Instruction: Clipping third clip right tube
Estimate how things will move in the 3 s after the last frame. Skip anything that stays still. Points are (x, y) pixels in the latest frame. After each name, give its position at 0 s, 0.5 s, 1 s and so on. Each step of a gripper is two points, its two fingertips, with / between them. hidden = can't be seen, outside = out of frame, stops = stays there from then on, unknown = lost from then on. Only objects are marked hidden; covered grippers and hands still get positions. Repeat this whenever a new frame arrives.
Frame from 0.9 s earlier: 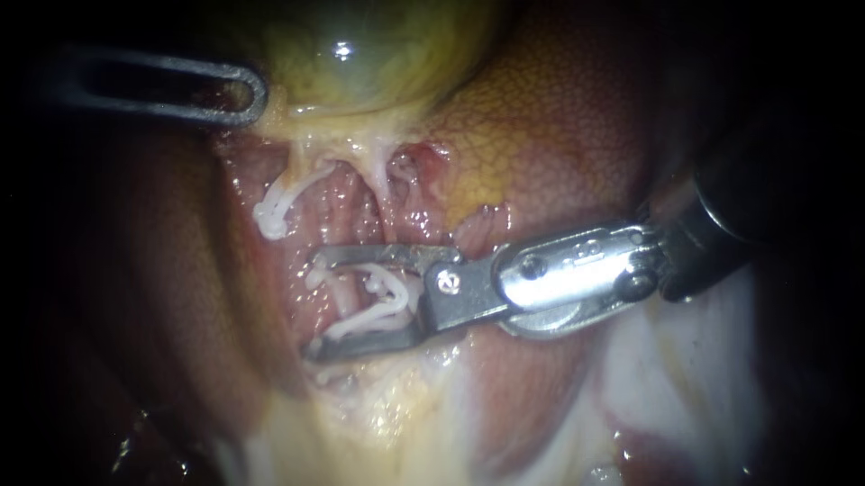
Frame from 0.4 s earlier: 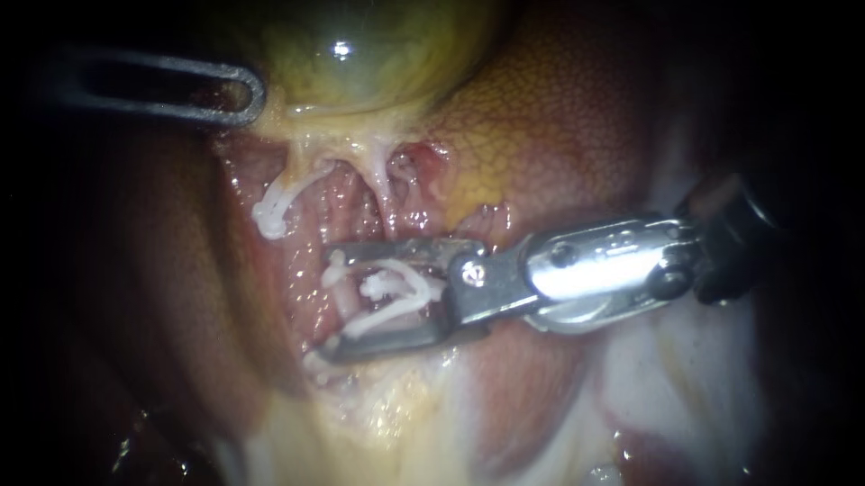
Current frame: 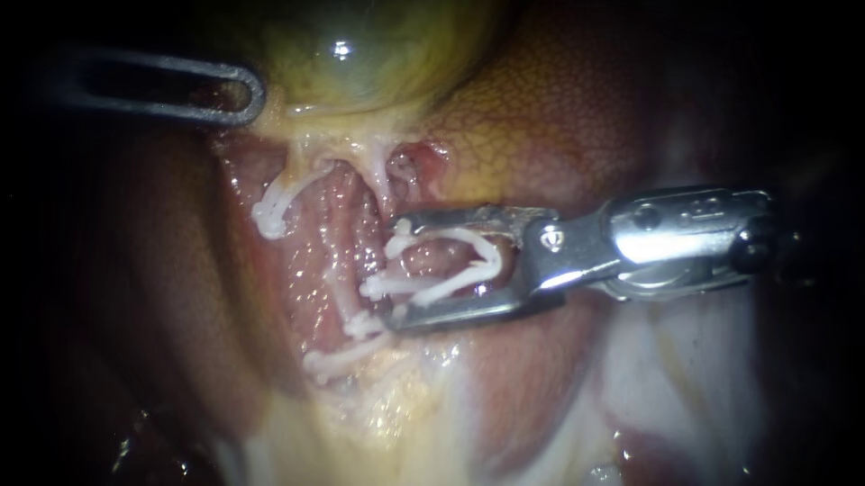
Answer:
white surgical clip: (442, 267) (468, 225) (424, 208) (395, 190) (386, 175) (383, 165) (383, 162)
right gripper: (393, 221)/(385, 321) (416, 186)/(408, 271) (373, 177)/(368, 248) (341, 161)/(341, 227) (327, 151)/(326, 205) (322, 150)/(317, 184) (320, 151)/(316, 174)

